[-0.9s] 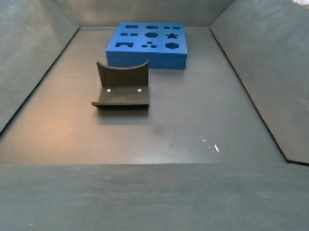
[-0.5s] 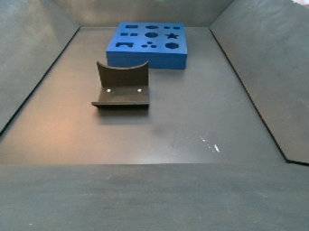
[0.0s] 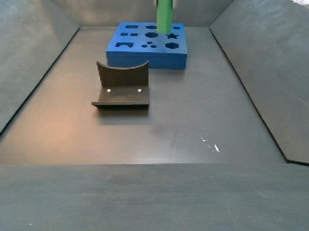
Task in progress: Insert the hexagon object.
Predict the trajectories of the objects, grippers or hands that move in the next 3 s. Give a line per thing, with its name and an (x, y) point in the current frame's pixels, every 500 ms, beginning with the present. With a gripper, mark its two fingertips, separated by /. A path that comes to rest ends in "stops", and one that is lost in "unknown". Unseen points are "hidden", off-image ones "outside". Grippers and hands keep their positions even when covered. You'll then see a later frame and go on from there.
green hexagonal peg: (165, 14) (173, 24) (174, 28) (172, 29) (175, 34) (178, 39) (180, 42)
blue shape sorting board: (147, 45) (147, 45) (147, 45) (148, 45) (150, 44) (153, 44) (154, 43)
robot gripper: (156, 6)/(173, 8) (165, 17)/(182, 20) (166, 21)/(183, 26) (164, 22)/(180, 27) (168, 28)/(183, 33) (171, 34)/(186, 39) (173, 37)/(187, 42)

